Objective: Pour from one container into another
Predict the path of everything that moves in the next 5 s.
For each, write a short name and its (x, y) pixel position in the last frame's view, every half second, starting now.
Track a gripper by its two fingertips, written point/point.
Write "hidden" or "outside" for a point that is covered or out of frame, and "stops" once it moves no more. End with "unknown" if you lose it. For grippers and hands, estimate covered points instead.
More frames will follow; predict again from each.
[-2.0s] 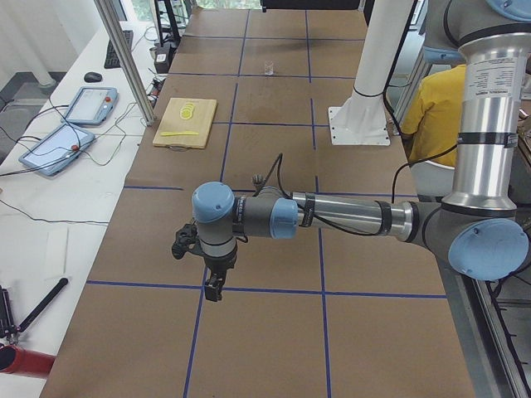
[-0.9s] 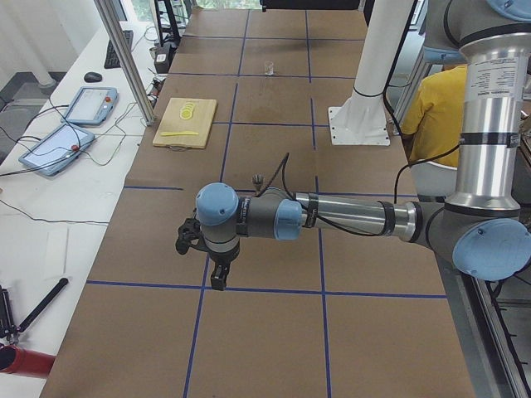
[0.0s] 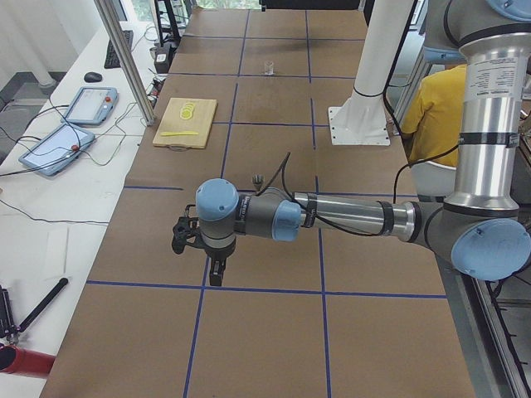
robot's left gripper: (219, 280)/(224, 250) (212, 263)/(220, 235) (217, 221)/(228, 197) (235, 201)/(244, 180) (254, 192)/(258, 172) (263, 192)/(264, 172) (267, 190)/(268, 170) (266, 192)/(267, 174) (265, 195)/(266, 177) (263, 199)/(265, 183) (263, 202)/(264, 186)
robot's right gripper: (264, 15)/(261, 9) (263, 15)/(260, 9) (260, 18)/(256, 12) (262, 21)/(257, 16) stops

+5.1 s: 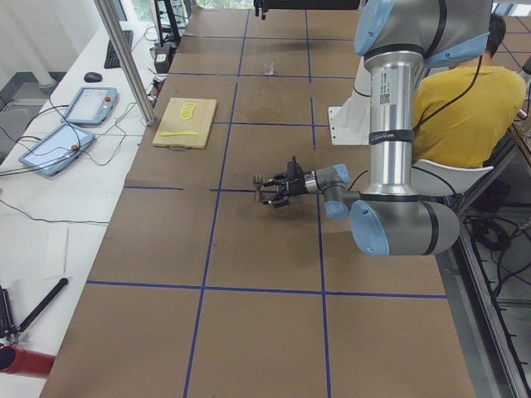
metal jigger: (258, 187) (258, 187) (258, 187) (258, 187) (256, 186) (253, 184) (251, 182) (250, 180) (247, 175) stops
robot's left gripper: (263, 202)/(264, 187) (257, 204)/(258, 188) (255, 202)/(256, 187) (254, 201)/(254, 190) (253, 194)/(253, 190) (252, 191)/(252, 187) (251, 189)/(251, 185) (249, 187)/(250, 182) (246, 181)/(246, 177) (244, 178)/(244, 174) (244, 178)/(244, 173)

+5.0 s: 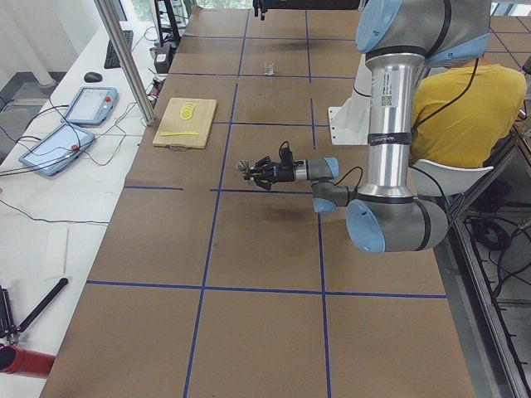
metal jigger: (246, 172) (246, 172) (246, 172) (245, 172) (245, 172) (246, 171) (246, 167) (246, 159) (246, 154) stops
robot's left gripper: (244, 178)/(244, 173) (244, 177)/(244, 173) (244, 178)/(244, 173) (244, 178)/(244, 173) (243, 179)/(244, 173) (243, 178)/(243, 174) (243, 174)/(243, 170) (244, 163)/(244, 159) (244, 159)/(244, 156) stops
robot's right gripper: (263, 23)/(257, 20) (263, 24)/(257, 21) (263, 24)/(257, 21) (263, 24)/(257, 21) (263, 24)/(257, 21) (263, 24)/(257, 21) (262, 23)/(256, 20) (258, 29)/(251, 25) (259, 51)/(255, 46) (272, 59)/(270, 54) (279, 64)/(277, 56)

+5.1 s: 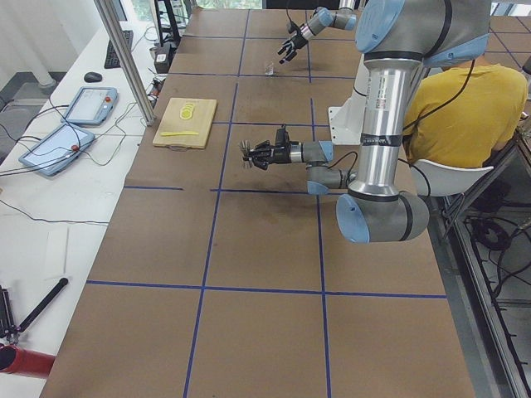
metal jigger: (246, 154) (246, 154) (245, 154) (245, 154) (245, 154) (245, 153) (245, 149) (245, 143) (246, 132) (247, 121) (247, 116)
small clear glass cup: (269, 68) (269, 68) (269, 68) (269, 68) (269, 68) (269, 68) (266, 65) (261, 64) (253, 64) (244, 65) (244, 67)
robot's left gripper: (243, 159)/(244, 155) (243, 159)/(244, 156) (243, 159)/(244, 156) (243, 159)/(243, 155) (243, 159)/(244, 155) (243, 158)/(243, 155) (243, 157)/(243, 153) (242, 147)/(244, 144) (243, 130)/(245, 127) (244, 125)/(246, 123) (244, 118)/(246, 116)
robot's right gripper: (279, 64)/(278, 56) (278, 72)/(277, 62) (276, 76)/(275, 66) (272, 75)/(272, 65) (267, 76)/(267, 67) (266, 76)/(266, 69) (265, 75)/(265, 69) (257, 71)/(257, 66) (244, 74)/(245, 68) stops

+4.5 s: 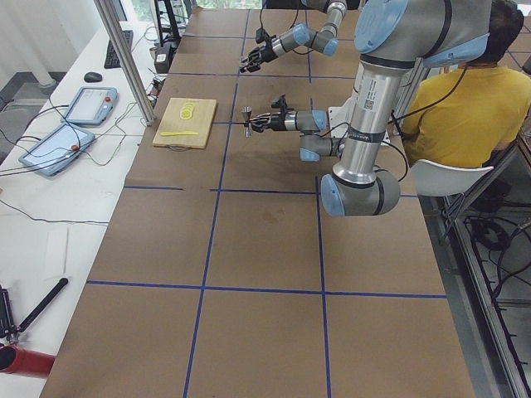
metal jigger: (247, 121) (247, 116) (247, 110) (247, 108) (247, 107) stops
robot's left gripper: (244, 125)/(246, 123) (244, 117)/(246, 116) (244, 113)/(246, 112) (245, 110)/(247, 109) stops

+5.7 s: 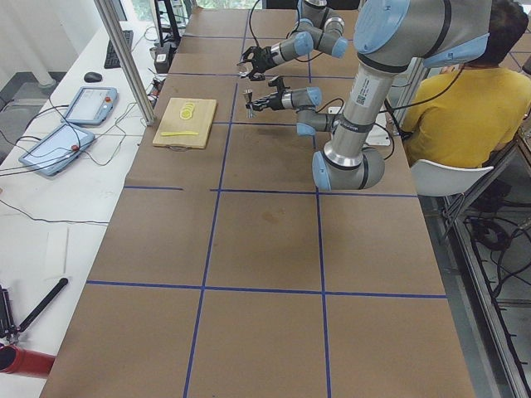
small clear glass cup: (242, 69) (242, 69) (242, 69) (242, 69) (243, 68) (243, 68) (243, 67) (244, 66) (244, 62) (244, 55) (245, 49)
robot's right gripper: (241, 78)/(237, 67) (241, 77)/(237, 66) (241, 76)/(237, 66) (241, 76)/(236, 65) (241, 75)/(236, 65) (241, 74)/(236, 64) (241, 73)/(236, 64) (241, 72)/(236, 62) (241, 72)/(236, 62) (241, 63)/(239, 53) (242, 57)/(241, 48)

